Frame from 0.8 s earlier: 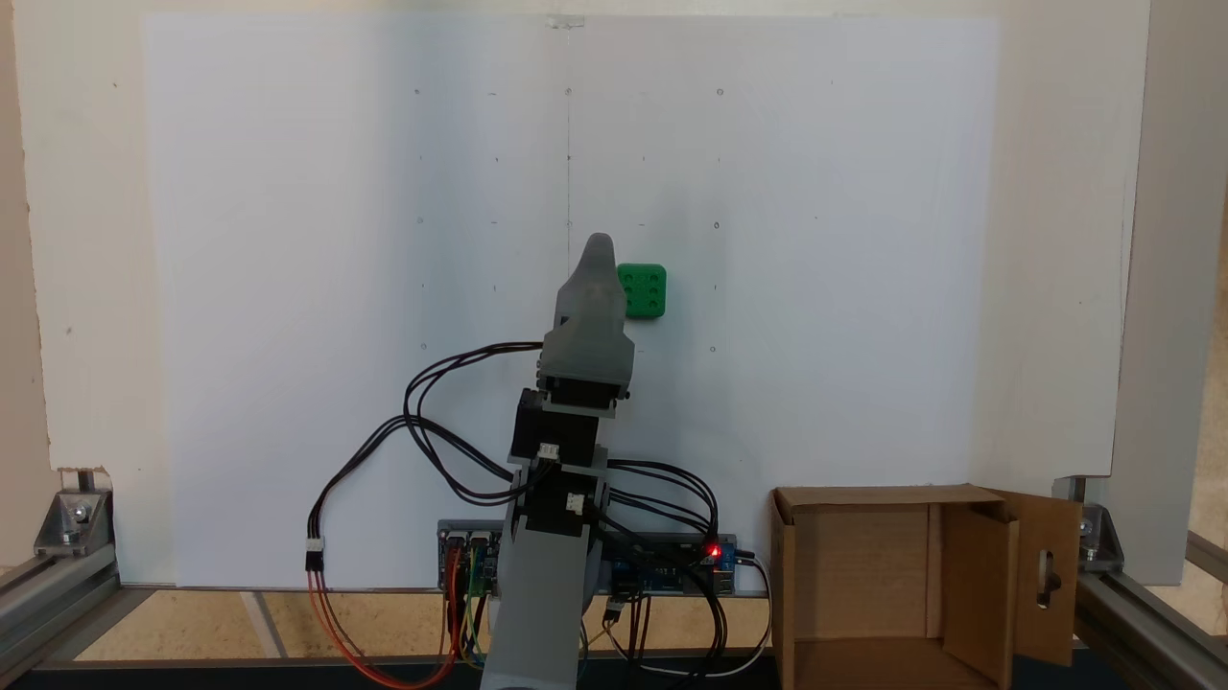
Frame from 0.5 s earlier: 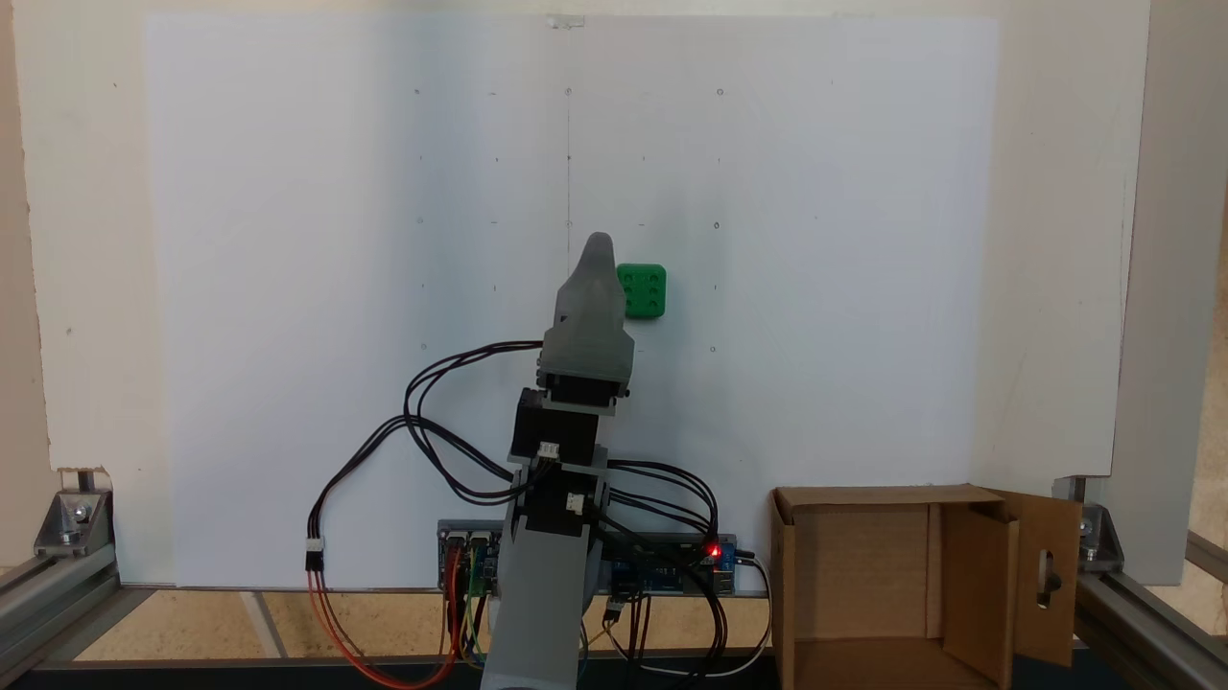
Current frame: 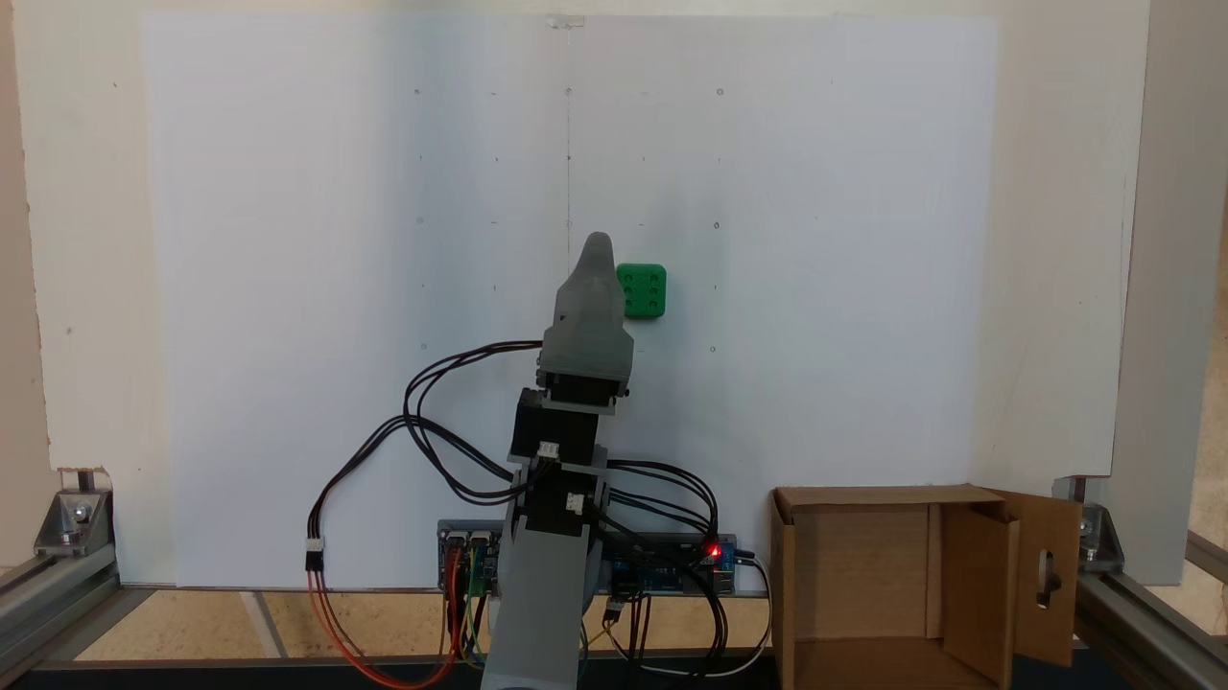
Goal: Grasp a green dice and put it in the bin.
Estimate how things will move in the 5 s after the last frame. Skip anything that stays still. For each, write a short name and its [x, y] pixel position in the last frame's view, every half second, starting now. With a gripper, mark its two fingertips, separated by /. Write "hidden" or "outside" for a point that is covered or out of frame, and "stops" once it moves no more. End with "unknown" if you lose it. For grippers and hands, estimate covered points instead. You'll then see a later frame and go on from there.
gripper: [594, 294]/[593, 264] [624, 209]/[615, 218] [630, 184]/[612, 235] [636, 264]/[608, 340] [624, 275]/[609, 356] [640, 231]/[626, 310] [630, 239]/[623, 317] [646, 231]/[634, 307] [647, 236]/[635, 308] [645, 257]/[639, 293] [680, 199]/[671, 238]

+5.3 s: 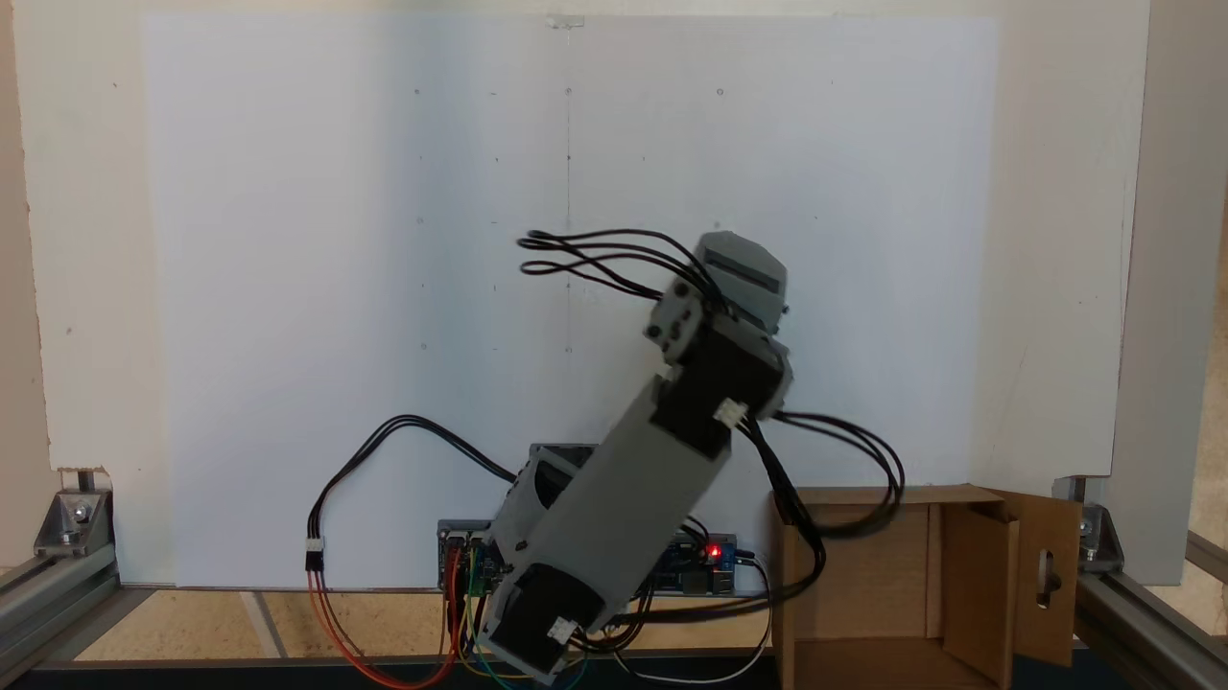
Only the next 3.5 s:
gripper: [734, 236]/[715, 275] [970, 528]/[919, 530] [982, 609]/[936, 605] [1075, 608]/[965, 590] [848, 193]/[775, 257] [584, 183]/[578, 243] [589, 202]/[584, 244] [584, 236]/[581, 248]

